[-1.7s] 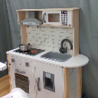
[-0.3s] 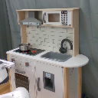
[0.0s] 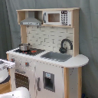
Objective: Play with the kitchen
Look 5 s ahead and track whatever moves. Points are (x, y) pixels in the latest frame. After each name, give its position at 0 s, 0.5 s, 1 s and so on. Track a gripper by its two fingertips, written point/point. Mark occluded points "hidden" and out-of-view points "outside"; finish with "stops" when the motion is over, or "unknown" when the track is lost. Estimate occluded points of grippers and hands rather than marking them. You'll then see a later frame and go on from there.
gripper: (7, 60)/(14, 62) (9, 59)/(15, 61) (6, 60)/(13, 62) (6, 62)/(12, 64) (7, 64)/(14, 66) (9, 65)/(15, 68) (11, 65)/(17, 69) (11, 66)/(16, 71) (11, 66)/(16, 73) (10, 67)/(15, 74) (11, 68)/(15, 76)

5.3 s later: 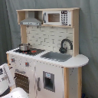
gripper: (12, 68)/(15, 76) (14, 67)/(17, 75) (18, 67)/(20, 76) (21, 68)/(22, 76) (23, 69)/(24, 77) (18, 69)/(19, 77) (15, 67)/(17, 76) (13, 64)/(16, 72) (10, 60)/(14, 68) (9, 57)/(14, 65) (9, 55)/(14, 63)

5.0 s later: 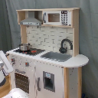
gripper: (9, 55)/(14, 63) (8, 52)/(14, 59) (8, 49)/(14, 55) (8, 46)/(14, 52) (9, 42)/(15, 48) (7, 37)/(13, 43) (6, 33)/(12, 40) (8, 32)/(13, 38) (10, 31)/(14, 38) (11, 32)/(15, 39) (12, 33)/(15, 41)

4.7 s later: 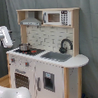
gripper: (12, 32)/(15, 40) (13, 34)/(14, 42) (14, 34)/(14, 43) (14, 34)/(14, 43) (15, 35)/(13, 43) (15, 36)/(13, 43) (17, 37)/(13, 44) (18, 38)/(13, 45) (20, 40)/(15, 46) (23, 42)/(18, 47) (25, 44)/(20, 49)

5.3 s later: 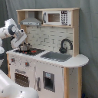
gripper: (25, 45)/(20, 49) (24, 45)/(20, 50) (24, 45)/(21, 50) (23, 47)/(21, 51) (21, 43)/(19, 47) (20, 41)/(17, 45) (17, 42)/(14, 45) (14, 43)/(10, 47) (14, 46)/(9, 50) (15, 48)/(11, 52) (14, 49)/(10, 53)

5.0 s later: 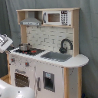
gripper: (14, 49)/(10, 53) (13, 49)/(9, 54) (12, 50)/(9, 55) (12, 50)/(10, 55) (12, 51)/(11, 56) (12, 52)/(11, 57) (11, 54)/(11, 59) (10, 55)/(11, 60) (9, 56)/(11, 61) (8, 57)/(11, 61) (8, 58)/(12, 63)

